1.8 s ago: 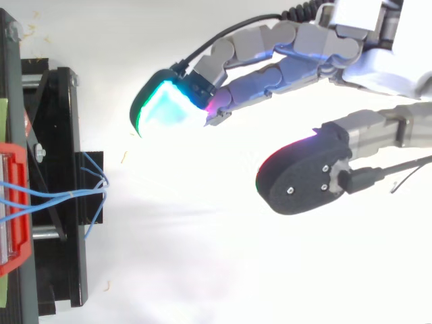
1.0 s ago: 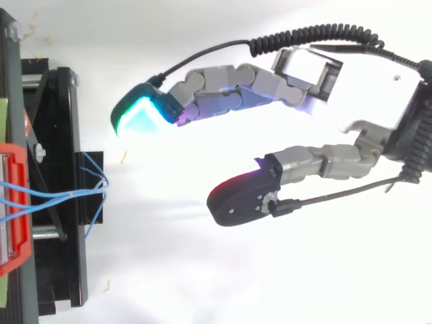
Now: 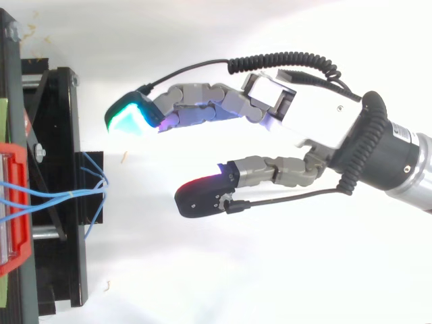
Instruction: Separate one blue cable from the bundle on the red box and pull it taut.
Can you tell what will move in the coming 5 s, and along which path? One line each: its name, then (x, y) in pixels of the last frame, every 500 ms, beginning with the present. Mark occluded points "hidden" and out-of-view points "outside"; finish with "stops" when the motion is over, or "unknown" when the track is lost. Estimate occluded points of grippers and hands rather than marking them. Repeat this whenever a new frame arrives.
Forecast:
blue cable: (62, 192) (62, 192) (62, 192) (62, 192) (62, 195) (64, 205) (70, 201) (77, 193) (82, 178) (79, 165) (75, 172)
blue cable: (61, 197) (61, 197) (61, 197) (61, 197) (61, 200) (64, 210) (68, 207) (73, 198) (78, 184) (75, 173) (71, 181)
blue cable: (66, 202) (66, 202) (66, 202) (66, 202) (67, 205) (73, 214) (76, 210) (80, 201) (83, 184) (78, 175) (73, 185)
robot's hand: (182, 163) (180, 155) (164, 163) (157, 159) (128, 196) (124, 241) (128, 237) (131, 231) (132, 218) (140, 180) (118, 176)

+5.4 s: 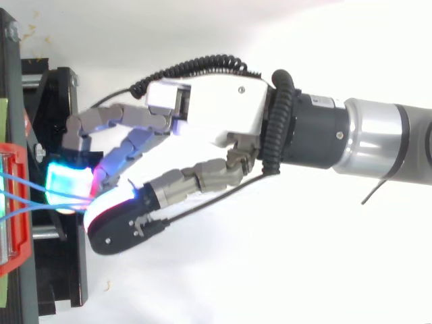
blue cable: (73, 196) (72, 215) (70, 234) (73, 240) (76, 245) (81, 250) (82, 251) (82, 248) (83, 245) (89, 237) (92, 228)
blue cable: (69, 207) (67, 235) (66, 262) (67, 263) (67, 261) (65, 248) (64, 241) (63, 237) stops
blue cable: (73, 211) (73, 231) (73, 250) (75, 258) (77, 266) (79, 272) (80, 274) (81, 274) (82, 271) (85, 259) (86, 253)
robot's hand: (119, 206) (134, 237) (129, 243) (132, 247) (133, 257) (140, 265) (140, 261) (145, 265) (147, 268) (175, 245) (180, 232)

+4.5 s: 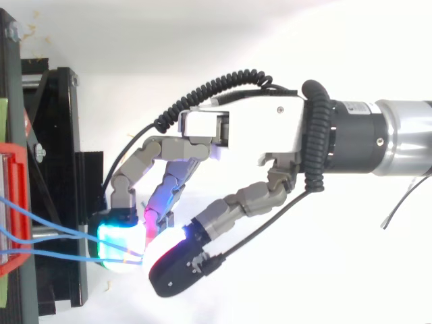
blue cable: (89, 237) (92, 228) (93, 225) (93, 222) (97, 214) (99, 207) (101, 200) (103, 198) (106, 197) (109, 195) (111, 195)
blue cable: (85, 259) (86, 253) (86, 250) (86, 255) (83, 257) (73, 256) (65, 255) (60, 253) stops
robot's hand: (175, 245) (180, 232) (182, 233) (182, 233) (185, 231) (186, 223) (181, 207) (182, 207) (181, 206) (181, 206) (183, 209)

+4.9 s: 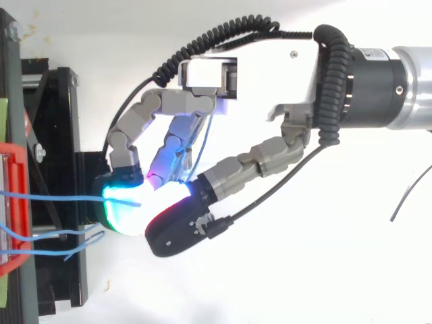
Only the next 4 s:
blue cable: (111, 197) (114, 188) (117, 179) (117, 173) stops
robot's hand: (183, 209) (185, 207) (200, 193) (197, 187) stops

